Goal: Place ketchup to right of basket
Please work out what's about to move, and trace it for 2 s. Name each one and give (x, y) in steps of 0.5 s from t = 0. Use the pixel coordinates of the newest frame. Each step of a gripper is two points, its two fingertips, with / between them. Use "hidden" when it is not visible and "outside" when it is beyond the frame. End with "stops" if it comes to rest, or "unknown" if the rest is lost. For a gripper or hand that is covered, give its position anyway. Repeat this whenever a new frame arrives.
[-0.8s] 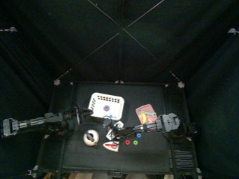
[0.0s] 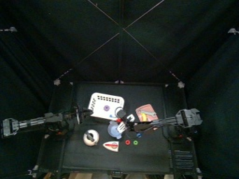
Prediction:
red ketchup bottle: (120, 121) (128, 112) stops
robot's right gripper: (116, 123)/(120, 119) (125, 113)/(129, 111) (126, 111)/(130, 109) stops

